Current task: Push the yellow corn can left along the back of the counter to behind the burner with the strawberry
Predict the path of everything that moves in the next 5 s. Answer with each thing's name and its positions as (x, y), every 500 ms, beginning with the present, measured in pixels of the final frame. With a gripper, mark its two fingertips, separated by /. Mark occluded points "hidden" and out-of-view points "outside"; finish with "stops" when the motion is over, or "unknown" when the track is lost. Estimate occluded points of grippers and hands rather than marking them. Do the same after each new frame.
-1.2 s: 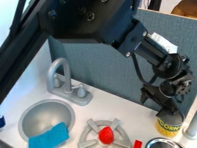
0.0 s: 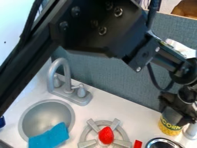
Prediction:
yellow corn can: (172, 121) (172, 121) (172, 121) (172, 121) (171, 120) (168, 119) (162, 115) (151, 110) (143, 106) (133, 103) (124, 99)
black robot gripper: (161, 112)/(180, 125) (184, 120)/(196, 134) (188, 125)/(196, 140) (186, 129)/(196, 143) (184, 131)/(196, 145) (180, 132)/(195, 146) (170, 131)/(185, 144) (159, 125)/(173, 137) (151, 120)/(165, 131) (141, 116)/(155, 127) (133, 112)/(147, 122)

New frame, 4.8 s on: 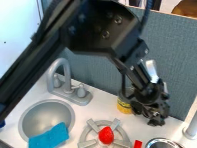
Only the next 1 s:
yellow corn can: (127, 101) (120, 97) (113, 94)
black robot gripper: (135, 114)/(149, 124) (131, 109)/(145, 119) (126, 105)/(141, 114)

